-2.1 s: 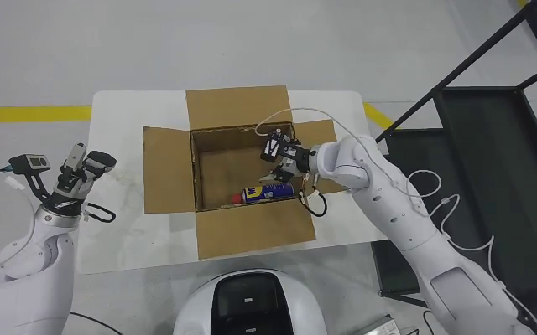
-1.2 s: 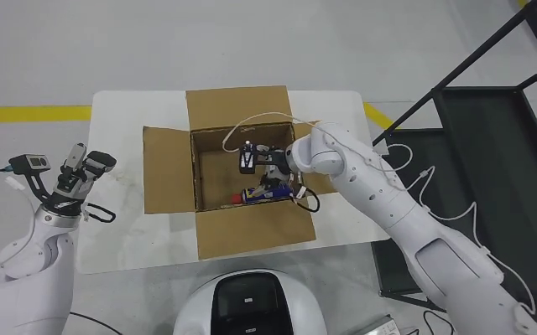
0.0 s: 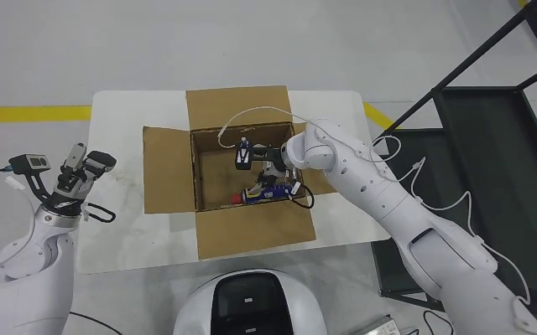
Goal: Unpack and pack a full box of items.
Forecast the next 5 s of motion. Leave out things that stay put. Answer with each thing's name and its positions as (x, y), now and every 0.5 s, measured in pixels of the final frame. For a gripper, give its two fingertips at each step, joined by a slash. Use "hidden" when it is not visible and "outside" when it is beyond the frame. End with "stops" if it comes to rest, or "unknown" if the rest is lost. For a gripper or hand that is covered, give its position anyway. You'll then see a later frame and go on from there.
blue spray can with red cap: (263, 193) (263, 193) (263, 193) (263, 191) (263, 189) (260, 182) (256, 172) (253, 164) (250, 155) stops
robot's right gripper: (252, 196)/(256, 152) (252, 196)/(256, 152) (258, 204)/(260, 162) (259, 209)/(259, 169) (260, 207)/(259, 169) (257, 193)/(256, 177) (244, 182)/(244, 165) (239, 176)/(241, 158) (243, 166)/(247, 147) stops

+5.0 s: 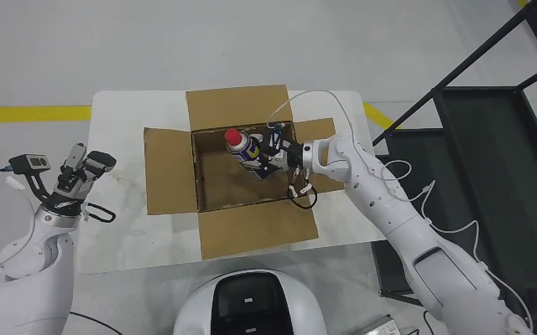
blue spray can with red cap: (250, 154) (250, 154) (249, 155) (285, 153) (319, 153) (343, 161) (367, 169) (386, 177) (380, 189) (374, 200) (370, 196)
robot's right gripper: (243, 165)/(247, 147) (243, 165)/(247, 147) (246, 167)/(248, 146) (287, 157)/(295, 135) (307, 166)/(317, 143) (307, 166)/(317, 143) (346, 170)/(358, 151) (382, 190)/(397, 175) (378, 209)/(393, 198) (366, 204)/(381, 195) (362, 199)/(377, 191)

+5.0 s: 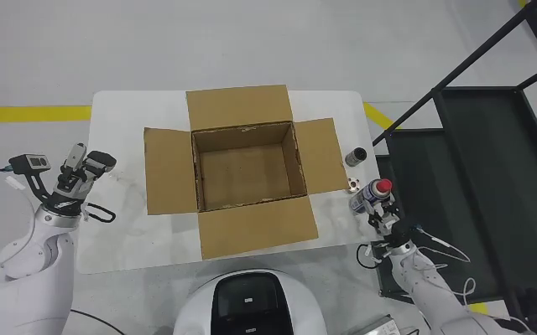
blue spray can with red cap: (370, 196) (368, 197) (370, 205) stops
robot's right gripper: (362, 199)/(377, 191) (360, 200)/(374, 192) (353, 214)/(387, 195) (361, 232)/(397, 202) (385, 227)/(426, 201) (386, 227)/(427, 201) (386, 224)/(430, 202) (374, 221)/(416, 202) (365, 216)/(407, 199) (354, 216)/(393, 195) (346, 212)/(382, 190)

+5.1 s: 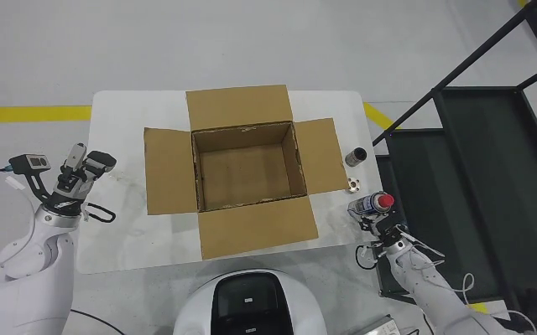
blue spray can with red cap: (371, 204) (369, 204) (367, 188) (365, 168) (344, 153) (339, 150) (307, 143) (265, 144) (251, 149) (242, 167) (251, 184)
robot's right gripper: (346, 212)/(380, 190) (352, 202)/(368, 192) (374, 211)/(394, 197) (355, 174)/(379, 157) (319, 154)/(341, 137) (319, 154)/(341, 137) (297, 150)/(314, 128) (257, 156)/(255, 132) (254, 163)/(247, 143) (246, 175)/(234, 131) (241, 186)/(247, 129)

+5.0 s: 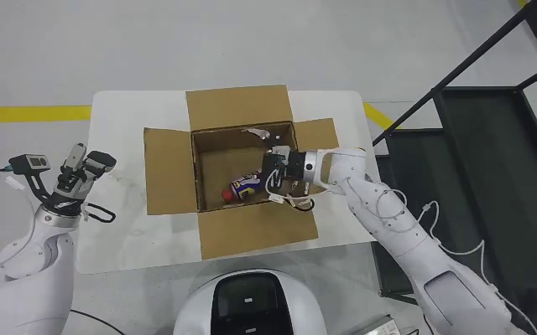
blue spray can with red cap: (251, 184) (258, 190) stops
small round metal flange: hidden hidden hidden (353, 184) (353, 184) (353, 184) (353, 184) (354, 181) (360, 167) (366, 153) (337, 143)
robot's right gripper: (241, 186)/(247, 129) (304, 179)/(334, 136) (313, 178)/(346, 140) (331, 186)/(363, 154) (334, 209)/(361, 181) (335, 199)/(364, 178) (337, 193)/(367, 175) (338, 189)/(362, 176) (346, 180)/(356, 174) (361, 171)/(372, 164) (325, 148)/(336, 135)

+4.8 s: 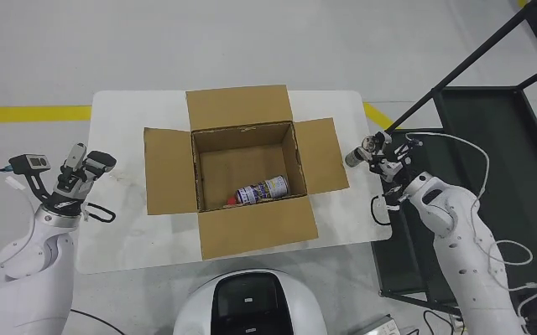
small round metal flange: (370, 144) (300, 146) (264, 154) (252, 163) (243, 169) (240, 175) (239, 180) (244, 182) (249, 180) (249, 181) (246, 182)
robot's right gripper: (356, 149)/(368, 139) (282, 156)/(290, 142) (253, 165)/(258, 150) (251, 170)/(261, 144) (262, 178)/(273, 133) (344, 159)/(371, 124) (355, 166)/(385, 143) (346, 165)/(375, 149) (344, 161)/(374, 149) (341, 160)/(369, 150) (344, 154)/(353, 150)

